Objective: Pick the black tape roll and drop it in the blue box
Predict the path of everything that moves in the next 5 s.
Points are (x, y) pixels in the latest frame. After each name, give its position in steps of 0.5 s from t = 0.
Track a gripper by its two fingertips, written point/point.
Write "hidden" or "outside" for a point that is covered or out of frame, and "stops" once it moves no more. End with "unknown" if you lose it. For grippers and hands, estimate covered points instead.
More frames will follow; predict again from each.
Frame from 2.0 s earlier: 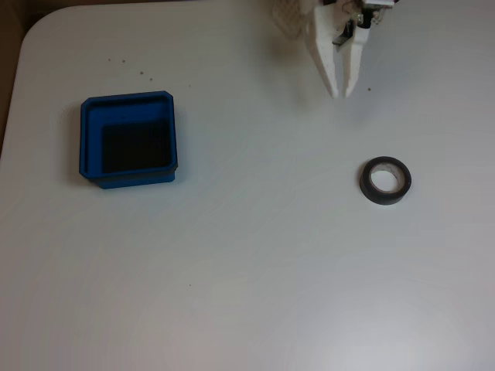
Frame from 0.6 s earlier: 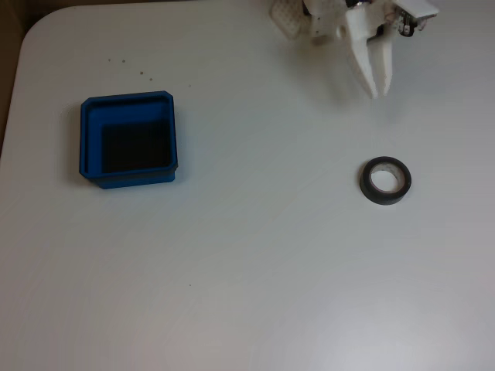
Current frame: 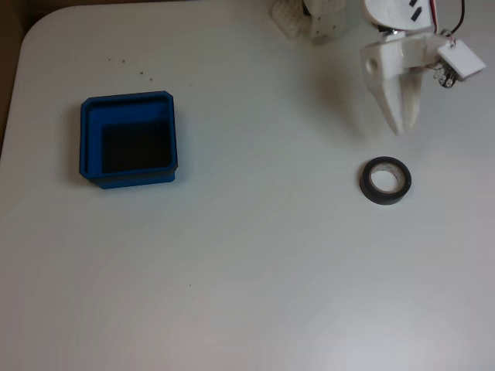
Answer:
white robot gripper: (399, 134)/(408, 133) (409, 136)/(430, 126) (413, 137)/(436, 124) (404, 147)/(425, 133) (404, 165)/(425, 150) (405, 173)/(425, 156) (394, 177)/(416, 161) (387, 178)/(409, 162) (385, 179)/(406, 163) (385, 179)/(405, 163) (385, 179)/(399, 166)

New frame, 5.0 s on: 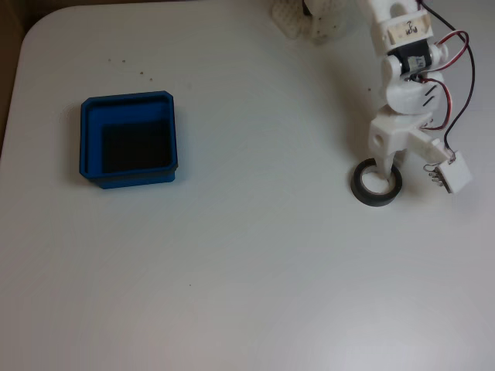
black tape roll: (376, 182) (386, 151) (296, 92) (181, 27) (161, 70) (141, 106) (121, 113) (123, 118) (121, 125) (121, 131) (127, 141)
white robot gripper: (385, 179)/(399, 166) (395, 147)/(409, 136) (307, 90)/(322, 89) (193, 27)/(211, 38) (173, 71)/(189, 82) (152, 111)/(166, 120) (133, 118)/(147, 128) (135, 123)/(148, 132) (131, 130)/(145, 139) (131, 135)/(144, 145) (133, 136)/(145, 145)

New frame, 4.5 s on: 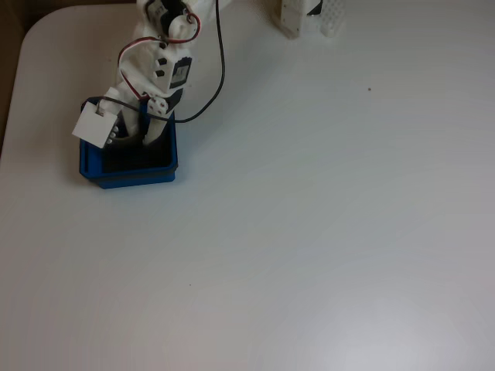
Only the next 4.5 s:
black tape roll: (121, 131) (127, 141) (132, 150) stops
white robot gripper: (131, 135)/(144, 145) (133, 136)/(145, 145) (134, 137)/(147, 146) (153, 108)/(166, 116) (172, 78)/(185, 86) (196, 71)/(209, 78) (221, 79)/(236, 85) (254, 92)/(269, 95) (301, 102)/(316, 103) (318, 104)/(332, 104)

